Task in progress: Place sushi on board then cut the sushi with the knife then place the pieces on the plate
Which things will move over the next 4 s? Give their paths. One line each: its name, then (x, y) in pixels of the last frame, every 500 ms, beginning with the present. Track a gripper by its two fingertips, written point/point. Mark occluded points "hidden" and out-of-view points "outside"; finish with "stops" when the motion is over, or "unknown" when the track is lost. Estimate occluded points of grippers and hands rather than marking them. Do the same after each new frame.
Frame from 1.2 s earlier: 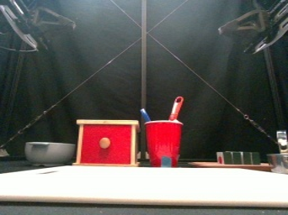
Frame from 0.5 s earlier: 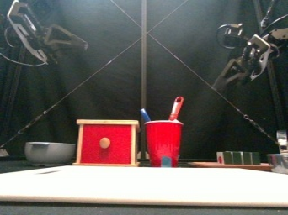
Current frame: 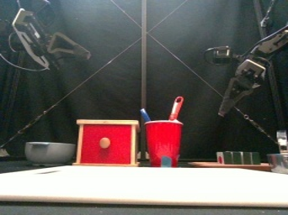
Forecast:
green toy sushi roll: (238, 158) (238, 158) (238, 158) (238, 158) (238, 158) (237, 148) (231, 138) (212, 135) (193, 132)
left gripper: (90, 56)/(87, 58) (90, 57)/(87, 60) (90, 58)/(88, 61) (90, 60)/(87, 62) (90, 61)/(87, 63) (89, 62)/(86, 65) (88, 65)/(86, 67) (86, 69)/(84, 71) (85, 74)/(82, 75)
right gripper: (221, 115)/(223, 115) (233, 134)/(227, 131) (240, 147)/(229, 145) (240, 154)/(232, 152) (239, 161)/(235, 159) (235, 149)/(233, 147) (225, 135)/(228, 134) (201, 132)/(217, 131) (177, 128)/(206, 127)

